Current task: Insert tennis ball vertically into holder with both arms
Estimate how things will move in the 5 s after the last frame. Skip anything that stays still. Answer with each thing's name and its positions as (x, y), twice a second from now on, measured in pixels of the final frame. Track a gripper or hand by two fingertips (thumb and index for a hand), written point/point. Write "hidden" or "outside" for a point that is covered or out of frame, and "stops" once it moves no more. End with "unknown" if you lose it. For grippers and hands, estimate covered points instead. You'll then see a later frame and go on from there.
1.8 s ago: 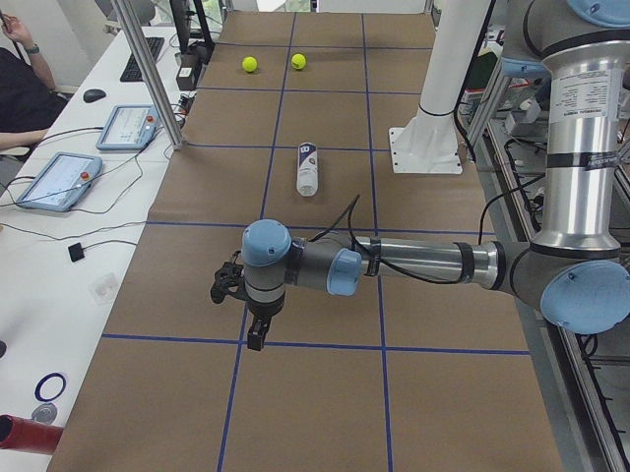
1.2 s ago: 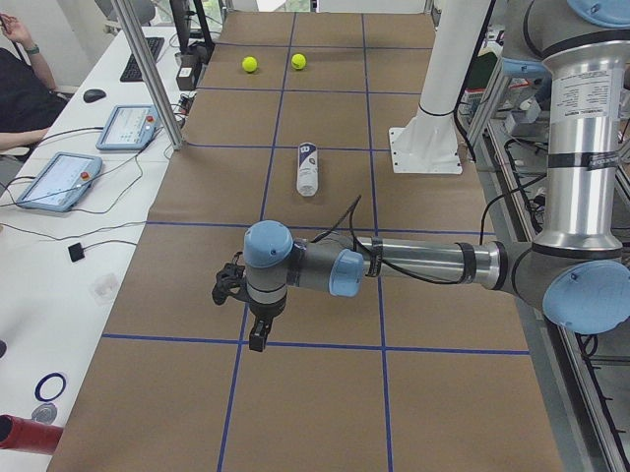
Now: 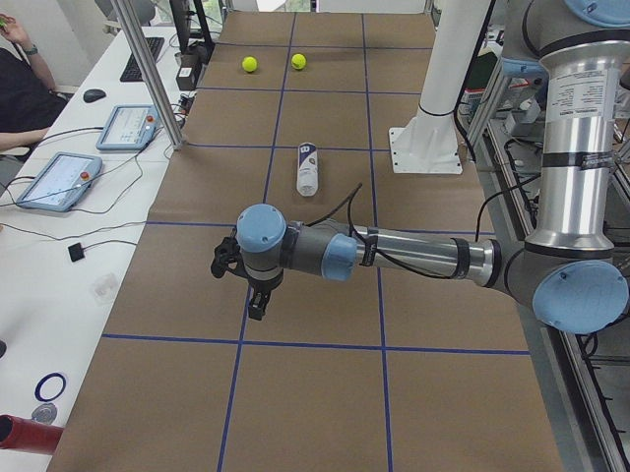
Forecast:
robot's left gripper: (262, 315)/(274, 282) (259, 270)/(276, 243) (251, 197)/(271, 179) (270, 149)/(293, 138) (287, 124)/(311, 120) (293, 136)/(316, 136) (292, 143)/(314, 143) (295, 143)/(316, 144) (298, 148)/(319, 148) (298, 150)/(320, 151) (297, 147)/(314, 149)

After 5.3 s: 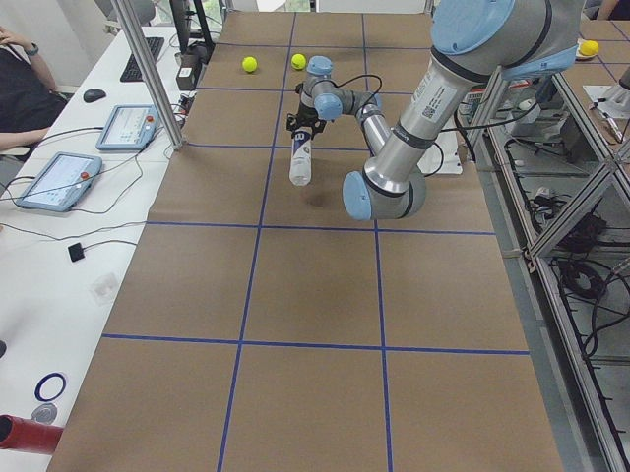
white and blue tennis ball can: (301, 158) (296, 118) (288, 118) (279, 121) (272, 125) (276, 127) stops
robot's left gripper: (293, 135)/(311, 136) (283, 92)/(299, 89) (269, 75)/(283, 66) (258, 102)/(271, 92) (262, 108)/(275, 97) (266, 108)/(279, 98) (269, 112)/(282, 102) (268, 109)/(285, 97) (265, 94)/(283, 82) (257, 97)/(274, 85) (271, 143)/(284, 128)

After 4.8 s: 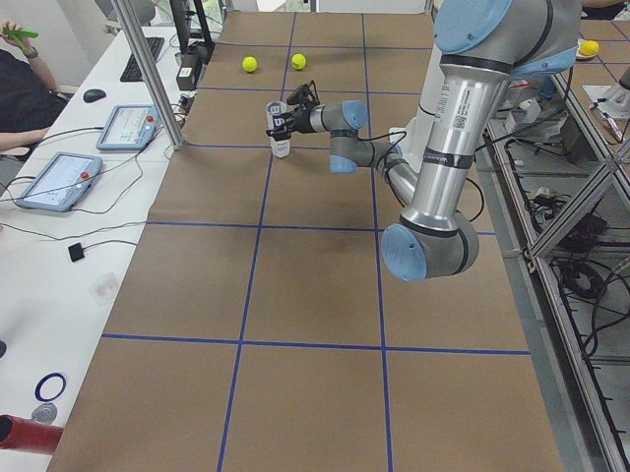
yellow tennis ball: (298, 62) (298, 62) (298, 62) (298, 62) (298, 61) (296, 57) (293, 53) (290, 49) (277, 42) (269, 40) (267, 43)
robot's left gripper: (267, 129)/(281, 114) (283, 157)/(292, 141) (287, 160)/(295, 144) (287, 161)/(295, 146) (286, 161)/(295, 147) (287, 161)/(295, 147) (287, 160)/(295, 146) (290, 161)/(298, 146) (300, 152)/(308, 138) (300, 144)/(308, 132) (294, 140)/(302, 127)
robot's right gripper: (307, 3)/outside (306, 10)/(308, 3) (299, 31)/(301, 23) (299, 52)/(298, 43) (300, 62)/(298, 52) (299, 66)/(297, 56) (298, 67)/(296, 60) (290, 53)/(289, 48) (271, 42)/(274, 39) (262, 42)/(266, 40) (258, 45)/(264, 44)

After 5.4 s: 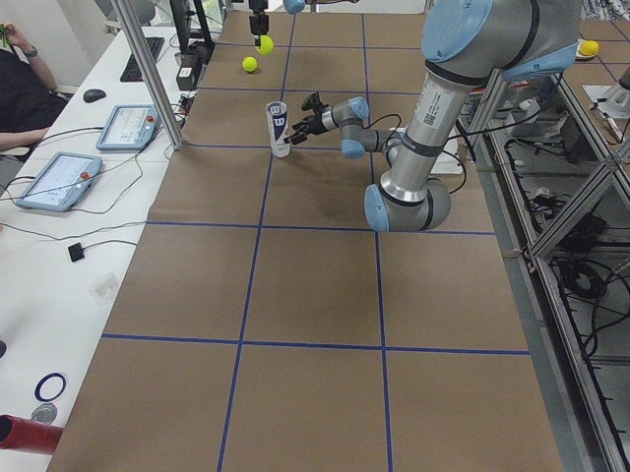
yellow tennis ball: (265, 45) (265, 45) (265, 44) (263, 44) (264, 45) (265, 47) (268, 55) (272, 65) (277, 75) (275, 81) (273, 86)
robot's left gripper: (285, 141)/(293, 129) (280, 142)/(288, 130) (279, 143)/(286, 131) (279, 143)/(286, 131) (277, 144)/(285, 132) (277, 143)/(284, 131) (275, 142)/(283, 131) (274, 140)/(280, 130) (273, 137)/(279, 128) stops
robot's right gripper: (260, 47)/(265, 46) (260, 47)/(265, 46) (260, 46)/(265, 45) (259, 45)/(264, 44) (259, 47)/(264, 47) (260, 50)/(265, 49) (261, 51)/(267, 51) (265, 61)/(272, 60) (271, 79)/(276, 78) (265, 85)/(271, 82) (263, 92)/(269, 89)

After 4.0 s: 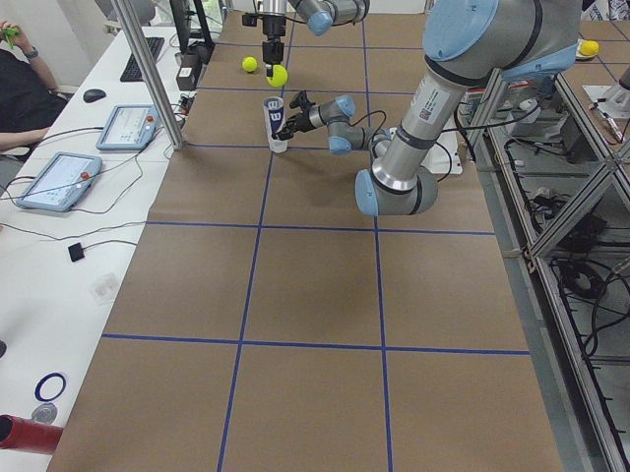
yellow tennis ball: (277, 76) (275, 81) (273, 86) (271, 91) (271, 97) hidden hidden hidden (272, 138) stops
human hand: (10, 34)/(4, 25) (10, 34)/(4, 24) (11, 34)/(5, 24) (12, 34)/(5, 24) (9, 34)/(3, 26) (14, 42)/(8, 33) (16, 42)/(10, 32) (14, 36)/(7, 25) (11, 33)/(5, 24) (15, 39)/(9, 29) (19, 44)/(13, 35)
robot's right gripper: (271, 80)/(276, 78) (264, 85)/(270, 82) (263, 92)/(269, 89) (265, 95)/(271, 91) (264, 94)/(270, 91) (261, 90)/(270, 86) (248, 69)/(253, 62) (249, 48)/(249, 38) (254, 53)/(251, 42) (255, 61)/(252, 49) (254, 66)/(251, 54)

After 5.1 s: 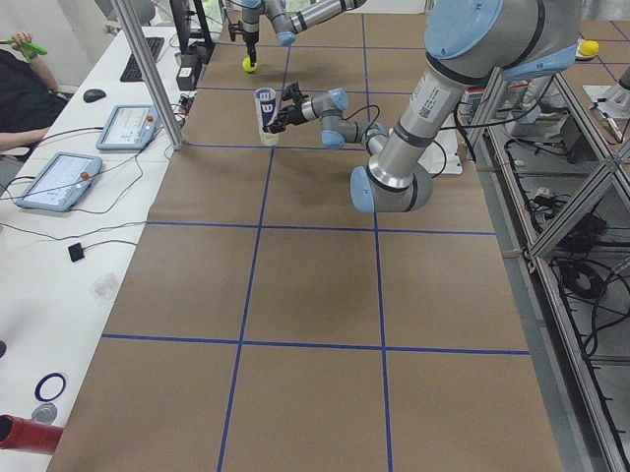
yellow tennis ball: (250, 64) (244, 61) (237, 58) (238, 62) (245, 70) (252, 78) (258, 84) (265, 90) (270, 96) (271, 100) (272, 104)
human hand: (20, 45)/(14, 36) (15, 41)/(9, 33) (9, 37)/(4, 29) (9, 35)/(4, 27) (14, 35)/(8, 26) (17, 36)/(11, 26) (19, 40)/(13, 30) (20, 44)/(15, 35) (20, 46)/(15, 37) (16, 43)/(10, 34) (11, 39)/(5, 30)
robot's right gripper: (254, 67)/(251, 55) (253, 69)/(251, 59) (243, 65)/(242, 57) (235, 59)/(238, 56) (248, 76)/(254, 74) (259, 91)/(263, 88) (264, 90)/(268, 86) (269, 93)/(274, 89) stops

